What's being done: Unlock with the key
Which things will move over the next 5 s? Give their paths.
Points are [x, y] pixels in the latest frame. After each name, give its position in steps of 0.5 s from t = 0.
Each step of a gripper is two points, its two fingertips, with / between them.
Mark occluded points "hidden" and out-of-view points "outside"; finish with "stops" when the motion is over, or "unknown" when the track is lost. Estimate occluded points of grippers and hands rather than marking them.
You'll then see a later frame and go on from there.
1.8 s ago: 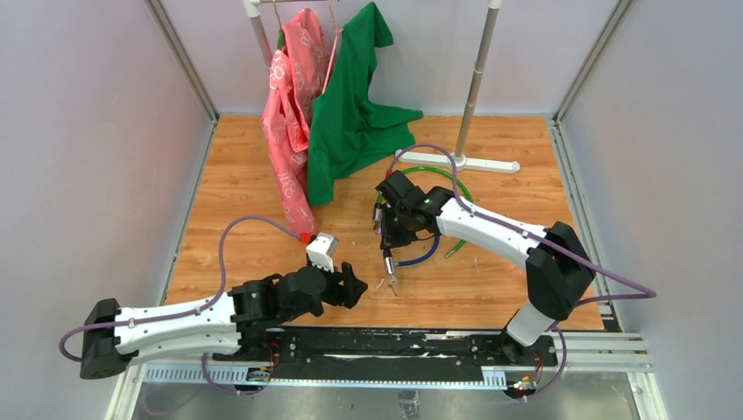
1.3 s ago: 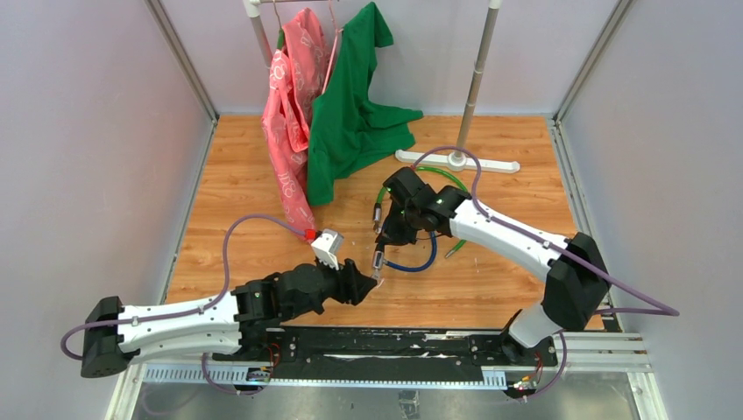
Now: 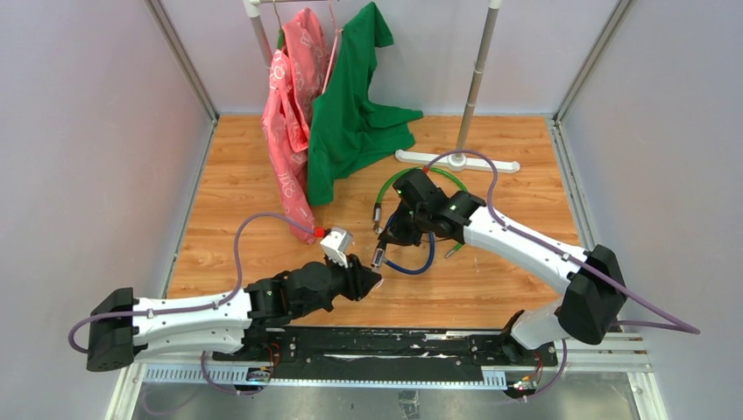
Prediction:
blue cable lock: [405, 249] [407, 249] [410, 247] [412, 245] [411, 249] [411, 265] [415, 286] [419, 297] [422, 299] [427, 303] [431, 303]
small silver keys: [375, 276] [377, 274] [374, 264] hidden [368, 256] [367, 258] [366, 258] [366, 258] hidden [380, 278] [387, 282]
robot's left gripper: [374, 271]/[380, 274] [380, 270]/[380, 270] [372, 261]/[372, 261] [366, 254]/[366, 254] [362, 252]/[362, 253] [364, 256]/[365, 257] [363, 256]/[363, 256] [363, 257]/[363, 257] [348, 246]/[367, 266] [340, 241]/[369, 269] [342, 241]/[370, 275]
robot's right gripper: [383, 239]/[383, 239] [384, 238]/[385, 238] [389, 234]/[389, 234] [387, 231]/[388, 232] [386, 237]/[387, 237] [384, 246]/[385, 247] [384, 243]/[385, 244] [384, 243]/[385, 244] [387, 250]/[387, 250] [387, 254]/[387, 254] [395, 255]/[396, 255]

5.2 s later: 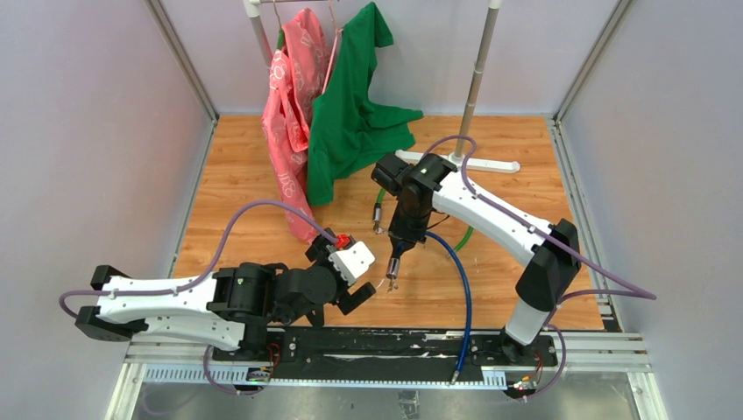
blue cable lock: [433, 303] [448, 286] [481, 246] [476, 213] [434, 212] [417, 222] [413, 227] [412, 233] stops
small silver keys: [392, 284] [413, 273] [448, 245] [444, 240] [406, 263] [389, 277] [379, 287] [373, 301] stops
robot's left gripper: [342, 246]/[368, 281] [300, 237]/[333, 263] [288, 237]/[323, 260] [288, 238]/[323, 261] [291, 238]/[326, 260] [291, 238]/[326, 260] [292, 238]/[327, 260] [292, 238]/[327, 260] [279, 215]/[318, 228] [253, 200]/[291, 200] [247, 209]/[282, 207]
robot's right gripper: [399, 252]/[400, 252] [419, 235]/[421, 235] [459, 204]/[461, 204] [431, 203]/[432, 203] [380, 238]/[381, 237] [359, 256]/[359, 255] [353, 263]/[358, 259] [341, 255]/[366, 238] [393, 215]/[426, 203] [435, 200]/[471, 191] [456, 202]/[492, 195]

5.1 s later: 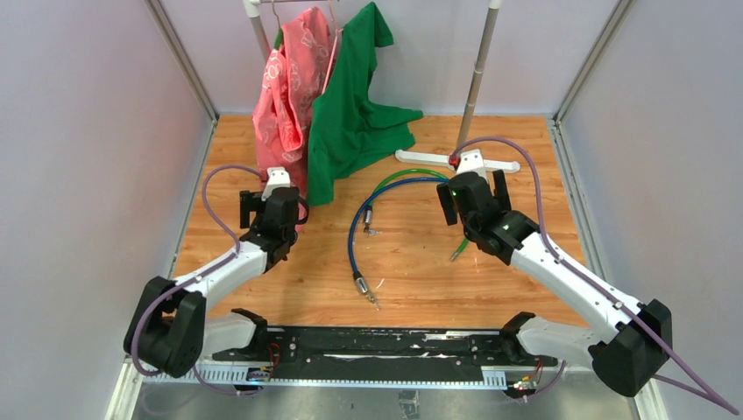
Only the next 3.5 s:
robot's right gripper: [458, 204]/[495, 195] [479, 214]/[514, 209] [481, 207]/[515, 205] [486, 211]/[519, 210] stops

